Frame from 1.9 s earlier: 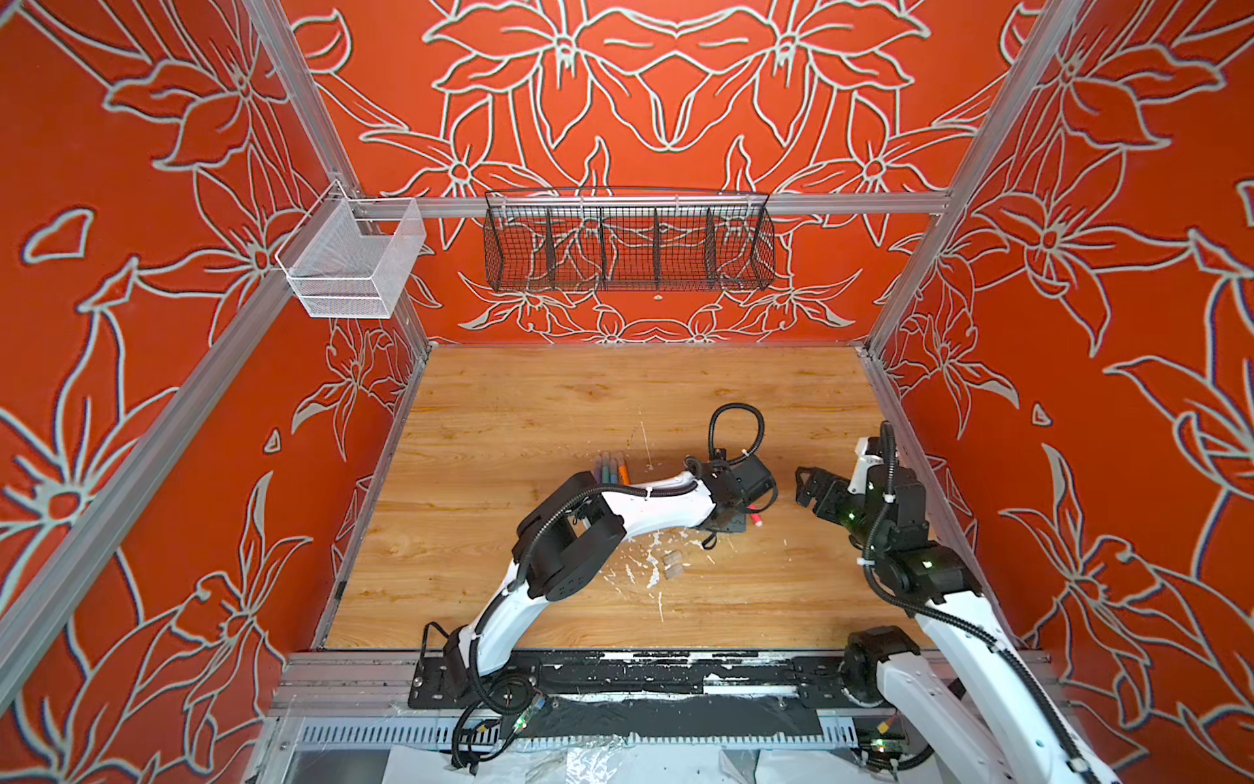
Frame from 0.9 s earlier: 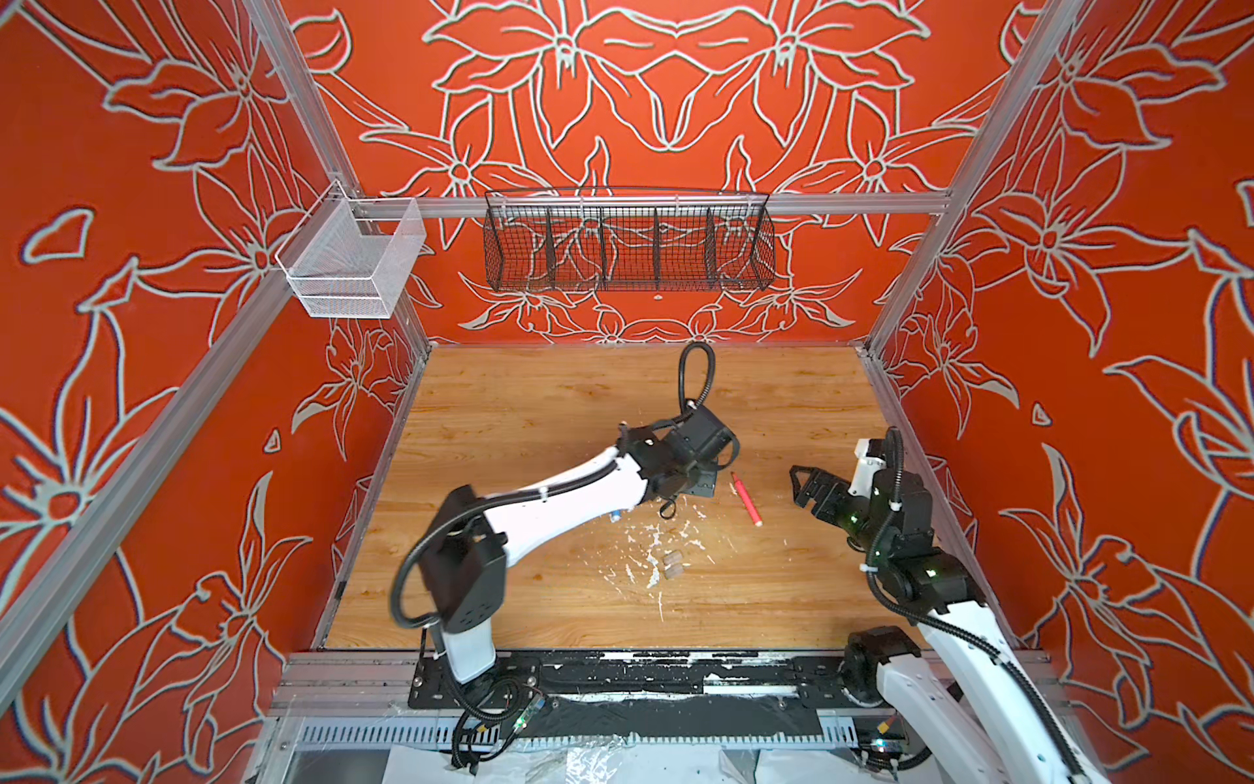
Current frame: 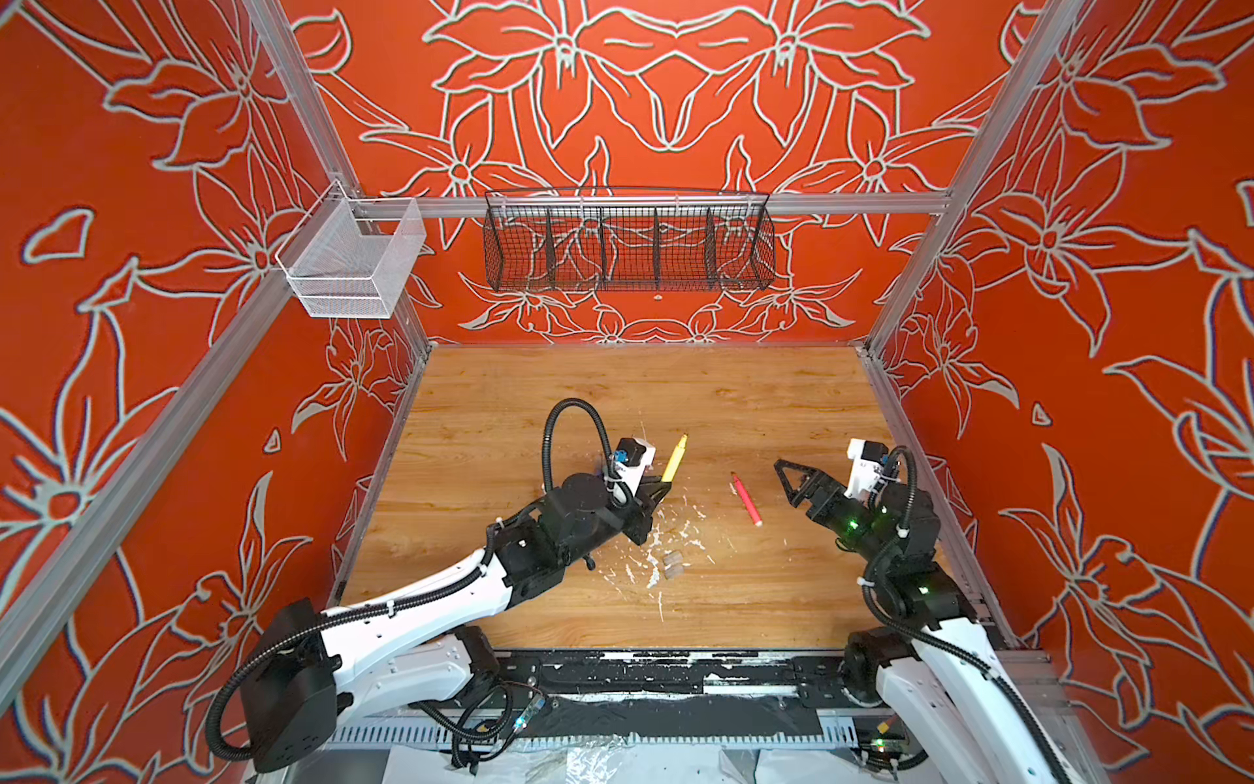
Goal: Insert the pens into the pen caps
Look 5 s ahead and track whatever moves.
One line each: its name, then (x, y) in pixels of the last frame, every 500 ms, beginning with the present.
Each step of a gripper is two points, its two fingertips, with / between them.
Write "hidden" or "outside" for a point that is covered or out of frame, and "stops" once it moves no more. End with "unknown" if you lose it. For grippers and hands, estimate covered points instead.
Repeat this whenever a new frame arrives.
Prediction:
yellow pen: (672, 465) (681, 475) (689, 479) (692, 484) (688, 490) (684, 488) (672, 478) (628, 460) (615, 450) stops
robot's left gripper: (663, 481)/(668, 484) (673, 490)/(677, 494) (680, 496)/(684, 500) (682, 499)/(686, 503) (679, 495)/(691, 508) (685, 498)/(691, 504) (675, 485)/(680, 490) (629, 466)/(635, 468) (613, 459)/(620, 460) stops
robot's right gripper: (777, 463)/(801, 477) (726, 476)/(746, 478) (688, 481)/(707, 480) (685, 467)/(689, 468) (673, 481)/(677, 481) (676, 478)/(680, 478) (681, 485)/(697, 482) (675, 536)/(700, 531) (674, 552)/(703, 547) (664, 562)/(695, 554) (670, 568)/(702, 559)

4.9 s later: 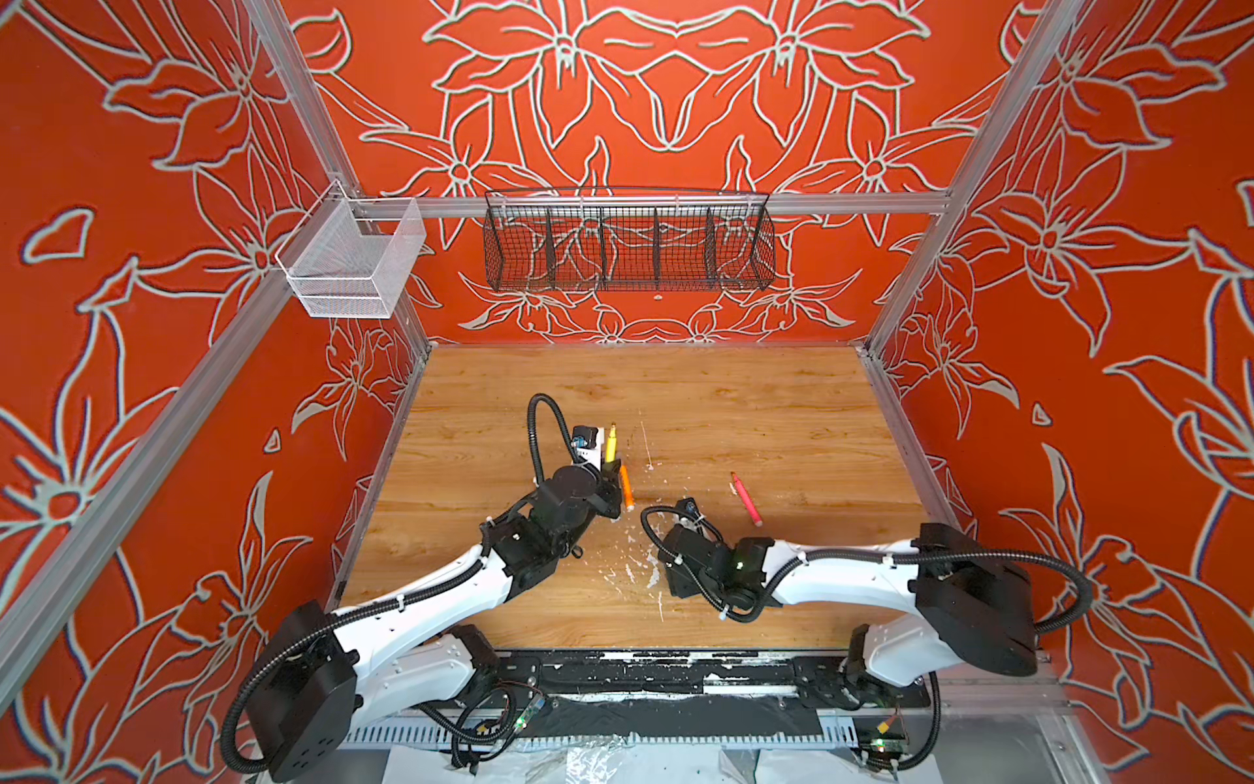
yellow pen: (611, 449) (611, 449) (611, 449) (611, 449) (611, 449) (611, 449) (611, 450) (622, 455) (643, 464) (654, 470) (656, 472)
robot's left gripper: (610, 460)/(616, 461) (610, 460)/(617, 461) (610, 460)/(617, 461) (610, 460)/(617, 461) (610, 460)/(617, 461) (610, 459)/(616, 461) (610, 459)/(617, 461) (619, 464)/(626, 465) (653, 472)/(658, 475) (660, 479)/(665, 483) (660, 479)/(665, 483)
robot's right gripper: (668, 568)/(700, 559) (678, 568)/(709, 560) (683, 570)/(704, 565) (680, 577)/(705, 569) (697, 590)/(721, 584) (693, 583)/(707, 579) (694, 583)/(701, 581) (702, 563)/(709, 562) (716, 475)/(722, 474) (669, 464)/(675, 462) (668, 447)/(674, 446)

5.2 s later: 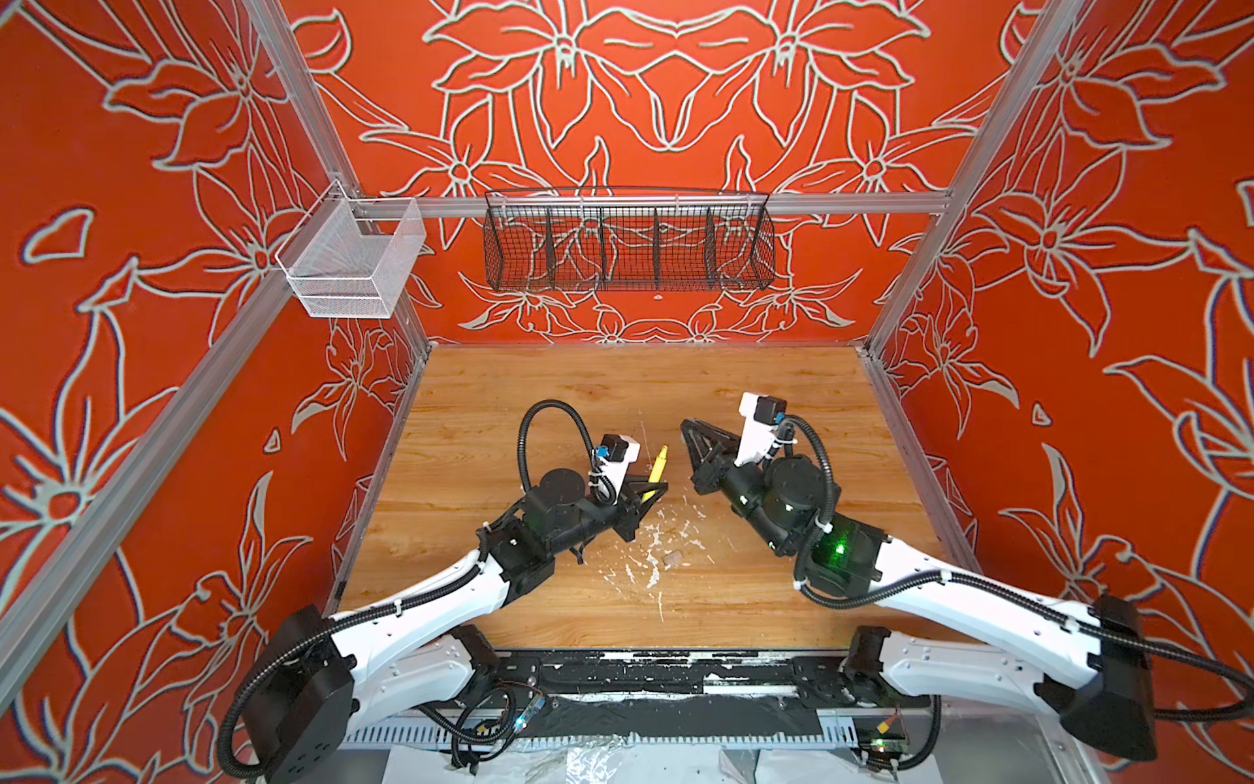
robot's right gripper: (683, 423)/(689, 423) (671, 419)/(676, 419) (661, 425)/(667, 424) (659, 438)/(664, 438) (661, 451)/(664, 450) (665, 460)/(668, 459) (664, 489)/(681, 479) (655, 445)/(675, 438) (635, 448)/(648, 444) (641, 437)/(655, 433) (643, 443)/(648, 442)

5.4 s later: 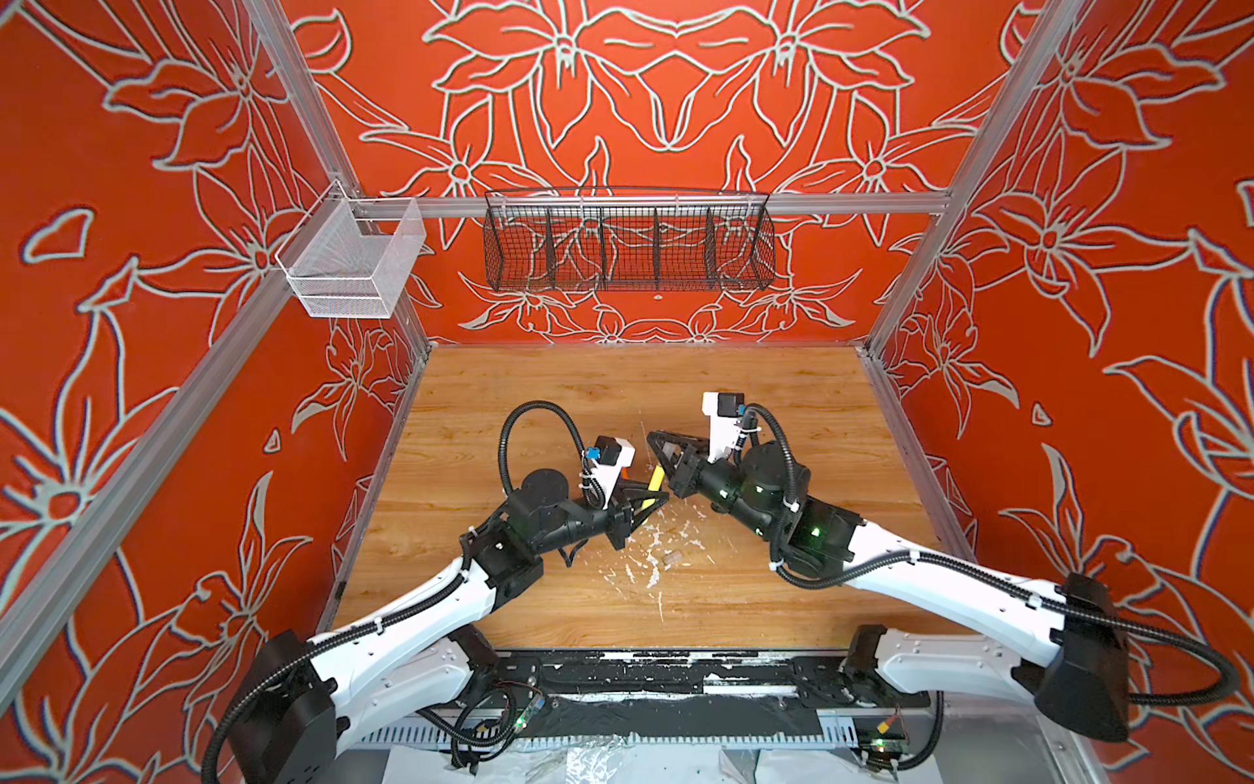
yellow pen: (654, 482) (654, 470) (641, 472) (585, 461) (553, 485) (556, 490) hidden (590, 490) (590, 490) hidden (590, 490)
clear pen cap: (666, 453) (666, 443) (652, 445) (585, 433) (549, 465) hidden hidden hidden hidden hidden (590, 463)
robot's left gripper: (660, 486)/(664, 490) (663, 467)/(666, 470) (648, 467)/(651, 471) (591, 434)/(596, 435) (559, 501)/(564, 500) (561, 509)/(566, 508) (577, 485)/(583, 483) (579, 488)/(587, 486) (578, 480)/(590, 477) (603, 481)/(616, 480) (596, 494)/(610, 492)
robot's right gripper: (645, 444)/(650, 443) (649, 423)/(654, 422) (636, 427)/(640, 426) (620, 490)/(641, 480) (737, 446)/(782, 447) (793, 468)/(841, 482) (793, 464)/(839, 479) (792, 463)/(837, 478) (786, 471)/(825, 484) (750, 494)/(776, 502) (727, 494)/(750, 498)

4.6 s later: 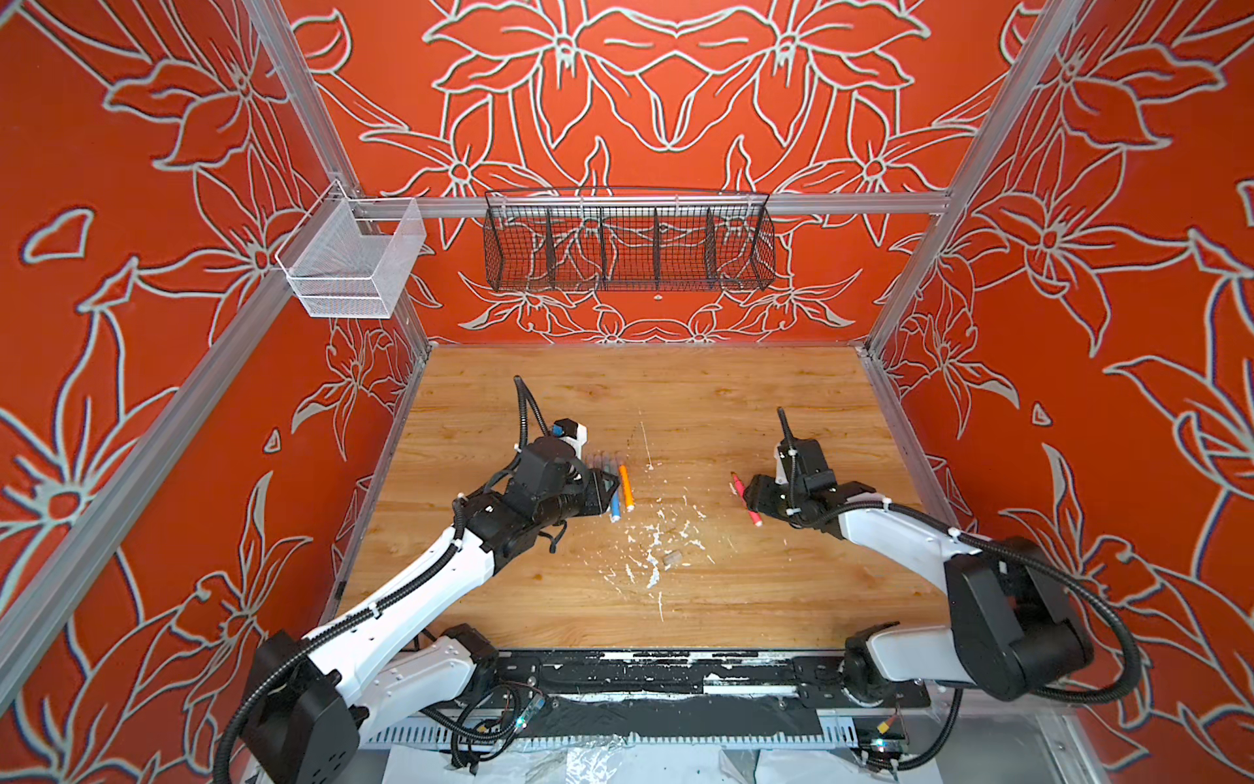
pink pen: (747, 500) (747, 500) (725, 504) (691, 506) (666, 508) hidden hidden (656, 512) stops
robot's left gripper: (603, 483)/(617, 481) (596, 494)/(610, 492) (606, 503)/(621, 501) (624, 516)/(639, 514) (635, 513)/(650, 512) (657, 507)/(671, 507) (642, 506)/(657, 507) stops
robot's right gripper: (744, 494)/(770, 502) (727, 497)/(749, 501) (717, 503)/(729, 505) (684, 513)/(695, 515) (677, 506)/(695, 510) (751, 464)/(775, 473) (798, 470)/(825, 480) stops

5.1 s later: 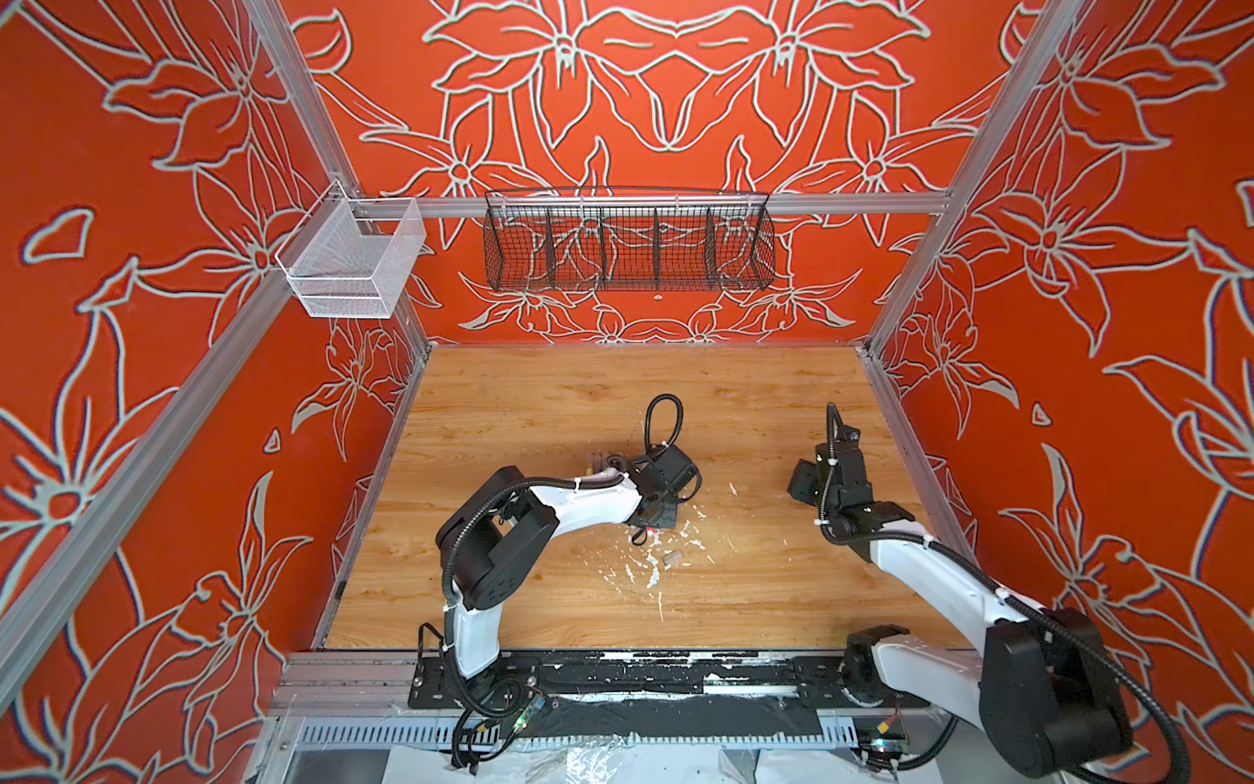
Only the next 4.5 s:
pink pen: (658, 514) (667, 468) (668, 479) (683, 488) (678, 487) (677, 487) (678, 487) (632, 466) (598, 451) (590, 447)
robot's left gripper: (651, 510)/(656, 511) (666, 466)/(672, 467) (668, 485)/(672, 487) (684, 491)/(688, 494) (681, 490)/(692, 498) (679, 492)/(687, 498) (681, 491)/(688, 496) (664, 477)/(669, 479) (597, 458)/(603, 457) (596, 456)/(602, 456)
robot's right gripper: (797, 469)/(827, 480) (785, 468)/(813, 478) (697, 473)/(720, 475) (682, 465)/(700, 468) (670, 469)/(675, 470) (670, 466)/(674, 467) (672, 463)/(677, 465) (673, 469)/(688, 473) (667, 541)/(692, 539) (653, 560)/(678, 558)

